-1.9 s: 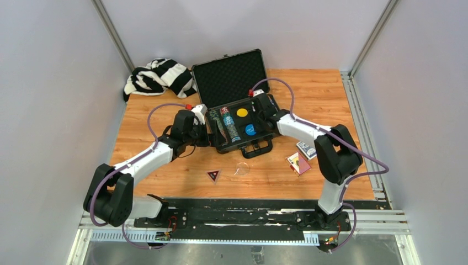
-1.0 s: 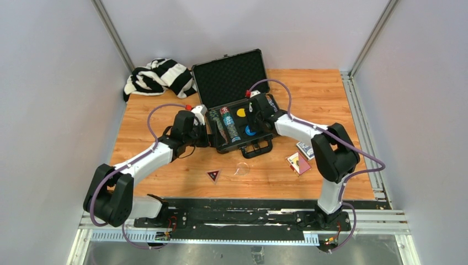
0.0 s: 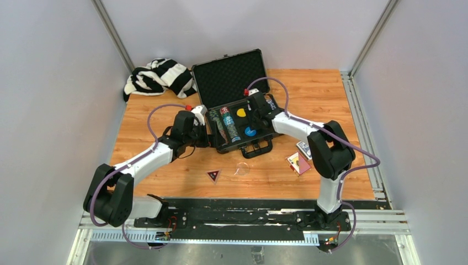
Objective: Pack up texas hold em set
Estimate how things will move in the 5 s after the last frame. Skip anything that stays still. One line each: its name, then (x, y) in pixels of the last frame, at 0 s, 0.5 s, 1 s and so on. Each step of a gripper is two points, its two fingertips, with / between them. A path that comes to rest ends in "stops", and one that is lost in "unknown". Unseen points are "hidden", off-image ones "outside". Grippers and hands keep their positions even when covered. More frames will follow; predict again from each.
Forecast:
blue card deck: (308, 149) (308, 149) (308, 149) (306, 148) (295, 141) (295, 141) (294, 141) (286, 146) (286, 146) (288, 143) (281, 143)
robot's left gripper: (209, 140)/(225, 140) (209, 140)/(225, 140) (210, 140)/(226, 140) (210, 140)/(226, 140) (210, 140)/(226, 140) (210, 141)/(226, 141) (211, 141)/(226, 141) (210, 142)/(226, 142) (210, 142)/(226, 142) (210, 140)/(225, 140) (224, 136)/(238, 139)
robot's right gripper: (252, 125)/(257, 123) (266, 116)/(282, 114) (302, 138)/(321, 142) (303, 148)/(318, 158) (289, 137)/(303, 145) (300, 130)/(307, 133) (302, 139)/(302, 139) (289, 139)/(304, 142) (275, 147)/(291, 146) (280, 147)/(290, 147) (275, 141)/(287, 138)

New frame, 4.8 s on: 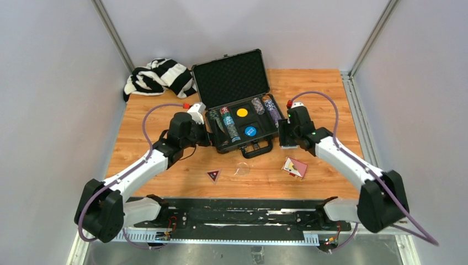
blue card deck: (289, 141) (266, 148) (248, 154) (248, 152) (247, 128) (234, 109) (232, 107) (235, 108) (239, 108) (243, 109) (243, 109)
robot's left gripper: (213, 135)/(229, 137) (238, 142)/(249, 144) (244, 151)/(254, 152) (251, 148)/(252, 149) (242, 121)/(244, 121) (228, 109)/(230, 108) (226, 108)/(228, 107) (230, 108)/(232, 107) (235, 110)/(237, 108) (237, 111)/(240, 107) (231, 112)/(241, 104)
robot's right gripper: (282, 139)/(295, 138) (258, 157)/(269, 149) (251, 162)/(260, 151) (252, 160)/(261, 149) (269, 144)/(287, 136) (276, 140)/(292, 136) (276, 142)/(291, 138) stops

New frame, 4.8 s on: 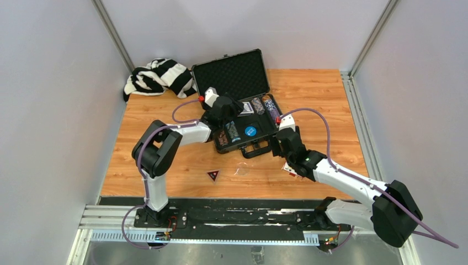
robot's left gripper: (233, 111)/(242, 103) (226, 111)/(238, 105) (238, 102)/(249, 97) (237, 107)/(248, 103) (232, 109)/(243, 105) (233, 113)/(245, 109) (233, 105)/(245, 102) (233, 113)/(245, 110) (232, 101)/(245, 99) (223, 132)/(236, 131) (222, 131)/(235, 130)
robot's right gripper: (276, 143)/(290, 140) (275, 143)/(289, 140) (278, 139)/(281, 138) (281, 143)/(285, 142) (281, 143)/(284, 143) (281, 144)/(285, 143) (279, 145)/(283, 145) (280, 145)/(285, 144) (293, 148)/(312, 152) (299, 163)/(313, 172) (287, 166)/(294, 172)

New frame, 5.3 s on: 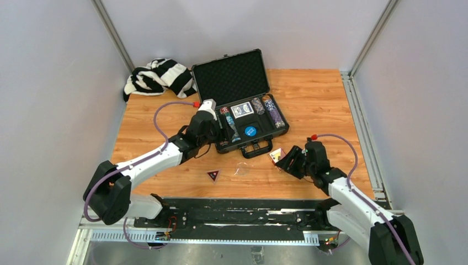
red card deck: (281, 159) (280, 159) (280, 159) (279, 159) (278, 159) (272, 157) (256, 158) (254, 156) (252, 155) (252, 147) (250, 125)
robot's left gripper: (221, 132)/(234, 131) (219, 131)/(232, 130) (219, 131)/(232, 131) (218, 132)/(231, 132) (217, 134)/(230, 133) (237, 133)/(248, 132) (251, 147)/(258, 146) (252, 149)/(258, 149) (256, 154)/(259, 154) (257, 148)/(259, 148) (242, 123)/(245, 121)
robot's right gripper: (277, 164)/(284, 169) (276, 152)/(293, 151) (273, 163)/(290, 159) (271, 162)/(288, 157) (272, 164)/(285, 160) (266, 160)/(277, 153) (256, 163)/(266, 153) (255, 163)/(265, 152) (255, 160)/(265, 149) (255, 156)/(265, 145) (270, 144)/(283, 135)

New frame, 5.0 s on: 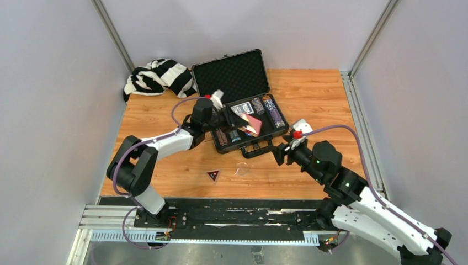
robot's left gripper: (247, 125)/(249, 123) (238, 122)/(240, 120) (243, 130)/(245, 128) (246, 129)/(255, 121) (227, 128)/(245, 122) (232, 129)/(250, 124) (242, 129)/(259, 125) (238, 128)/(256, 124) (194, 129)/(213, 123) (189, 136)/(208, 130) (189, 136)/(208, 130)
robot's right gripper: (269, 145)/(281, 136) (270, 143)/(283, 135) (271, 146)/(284, 139) (269, 147)/(282, 140) (267, 147)/(279, 140) (266, 147)/(277, 140) (267, 147)/(279, 141) (264, 150)/(276, 143) (247, 168)/(260, 159) (235, 173)/(249, 163) (236, 171)/(245, 164)

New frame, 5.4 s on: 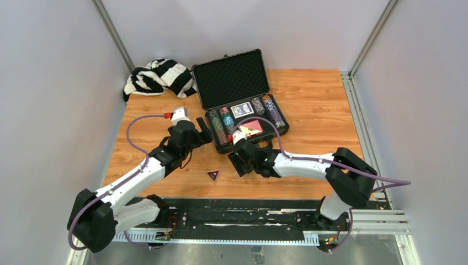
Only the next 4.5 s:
robot's left gripper: (191, 136)/(210, 130) (189, 135)/(208, 128) (187, 133)/(206, 128) (186, 133)/(206, 127) (179, 130)/(197, 122) (176, 134)/(194, 126) (176, 136)/(194, 128) stops
robot's right gripper: (237, 168)/(246, 161) (239, 140)/(249, 134) (241, 125)/(252, 120) (237, 123)/(252, 114) (216, 173)/(227, 160) (211, 180)/(223, 167) (209, 180)/(221, 167) (211, 178)/(220, 169) (211, 172)/(220, 163) (219, 140)/(229, 132)

